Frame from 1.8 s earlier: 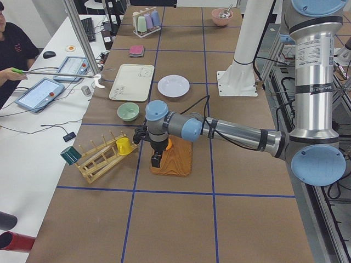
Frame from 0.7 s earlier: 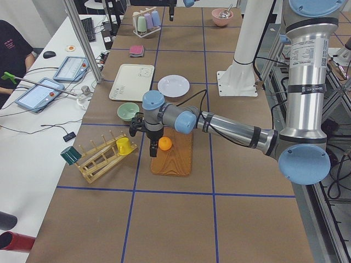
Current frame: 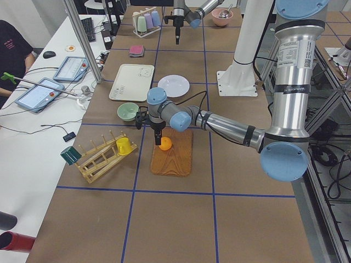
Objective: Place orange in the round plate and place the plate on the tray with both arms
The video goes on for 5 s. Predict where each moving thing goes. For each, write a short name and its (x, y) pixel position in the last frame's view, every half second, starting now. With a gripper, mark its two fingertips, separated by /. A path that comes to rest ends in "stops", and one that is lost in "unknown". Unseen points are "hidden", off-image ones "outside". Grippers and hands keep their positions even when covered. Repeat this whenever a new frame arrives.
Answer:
orange: (165, 144) (165, 144) (165, 144) (165, 144) (164, 138) (164, 125) (169, 110) (174, 94) (176, 84) stops
robot's left gripper: (159, 144)/(159, 130) (161, 145)/(161, 131) (163, 147)/(163, 134) (165, 149)/(165, 136) (166, 147)/(165, 135) (163, 123)/(161, 113) (171, 97)/(169, 89) (177, 90)/(175, 83) (179, 88)/(177, 81) (178, 87)/(175, 78) (176, 85)/(173, 75)
robot's right gripper: (177, 41)/(177, 43) (180, 47)/(181, 50) (181, 48)/(181, 51) (181, 48)/(181, 51) (181, 50)/(181, 52) (176, 55)/(177, 58) (175, 64)/(175, 67) (175, 72)/(176, 74) (177, 74)/(177, 76) stops

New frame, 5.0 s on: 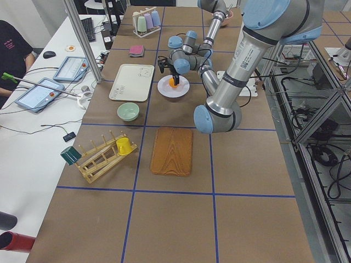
orange: (174, 82) (174, 90) (171, 92) (167, 93) (168, 91) (170, 89) stops
white round plate: (173, 86) (173, 87) (171, 89) (168, 92) stops
robot's left gripper: (176, 85)/(173, 75) (175, 85)/(172, 74) (176, 85)/(173, 75) (175, 83)/(172, 73) (173, 83)/(170, 72) (173, 83)/(170, 72) (173, 83)/(170, 72) (173, 84)/(170, 73) (173, 88)/(171, 77) (172, 91)/(170, 79) (172, 92)/(170, 80)
robot's right gripper: (177, 75)/(178, 77) (176, 73)/(177, 76) (174, 71)/(175, 74) (173, 73)/(173, 73) (173, 73)/(173, 73) (173, 73)/(173, 73) (173, 73)/(173, 73) (173, 73)/(174, 76) (172, 76)/(175, 78) (171, 78)/(174, 79) (172, 81)/(175, 83)

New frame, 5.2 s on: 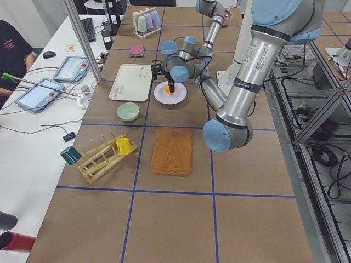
orange: (170, 89) (166, 96) (161, 93) (156, 88) (151, 84) (139, 80) (129, 79) (130, 80) (134, 81) (137, 81) (137, 81)
white round plate: (170, 93) (169, 95) (164, 91) (157, 86) (151, 81) (142, 77) (135, 75) (136, 77) stops
robot's left gripper: (172, 92)/(170, 81) (172, 92)/(170, 81) (171, 92)/(169, 80) (167, 90)/(165, 78) (163, 99)/(163, 85) (156, 113)/(159, 100) (154, 117)/(157, 103) (153, 117)/(157, 103) (153, 117)/(157, 103) (152, 124)/(156, 111) (151, 146)/(158, 131)
robot's right gripper: (173, 82)/(176, 83) (174, 83)/(175, 83) (175, 82)/(175, 82) (174, 81)/(174, 81) (164, 69)/(164, 69) (148, 63)/(148, 64) (144, 67)/(144, 67) (145, 70)/(146, 71) (148, 64)/(153, 65) (157, 35)/(160, 32) (167, 12)/(167, 8)

